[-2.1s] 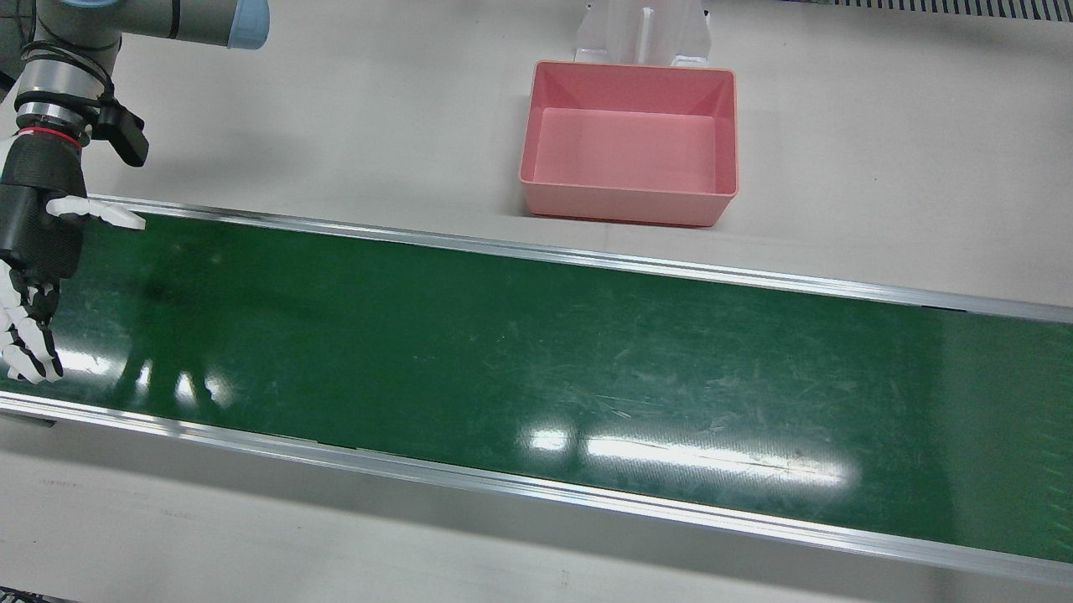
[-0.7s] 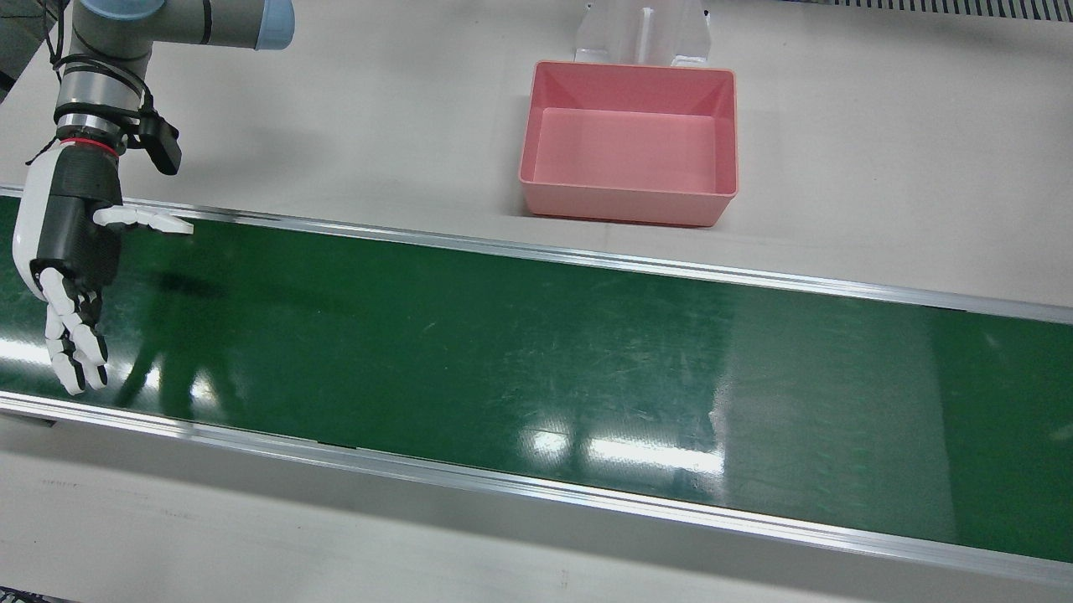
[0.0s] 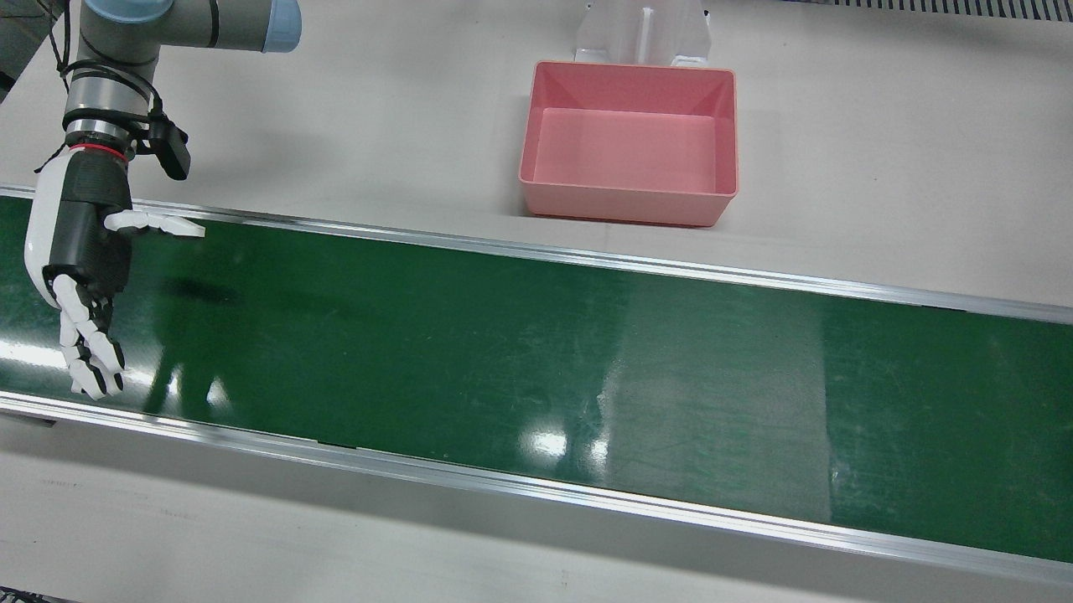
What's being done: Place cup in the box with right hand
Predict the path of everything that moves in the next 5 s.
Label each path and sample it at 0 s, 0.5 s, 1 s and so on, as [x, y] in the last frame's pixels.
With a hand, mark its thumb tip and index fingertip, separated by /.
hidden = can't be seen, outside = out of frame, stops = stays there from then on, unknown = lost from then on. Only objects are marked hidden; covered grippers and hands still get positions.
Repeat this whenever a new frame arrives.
light blue plastic cup: hidden hidden hidden [913, 401] [829, 390] [747, 378] [666, 366] [585, 354] [509, 344] [432, 335] [356, 325]
five-fingered robot hand: [205, 233]/[119, 368] [217, 243]/[134, 379] [230, 253]/[150, 390] [239, 258]/[160, 396] [246, 256]/[168, 393] [260, 255]/[183, 387] [271, 254]/[196, 385] [281, 253]/[209, 384] [290, 255]/[218, 384] [298, 256]/[227, 385] [307, 258]/[236, 385]

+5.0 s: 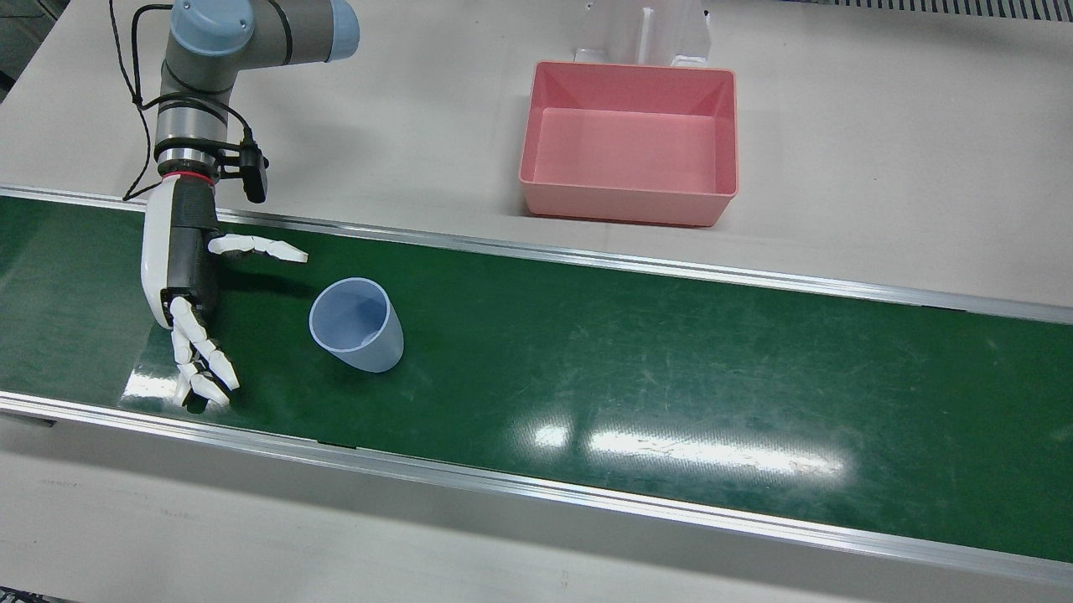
light blue plastic cup: [357, 325] [289, 316] [223, 304] [176, 261] [220, 187] [381, 73] [488, 31] [548, 53] [597, 78] [590, 125] [586, 162]
five-fingered robot hand: [307, 258]/[236, 385] [299, 261]/[227, 386] [286, 262]/[215, 382] [233, 238]/[190, 335] [268, 174]/[253, 249] [418, 57]/[428, 113] [517, 11]/[538, 63] [570, 25]/[591, 87] [613, 42]/[628, 112] [596, 72]/[580, 140] [529, 105]/[496, 166]

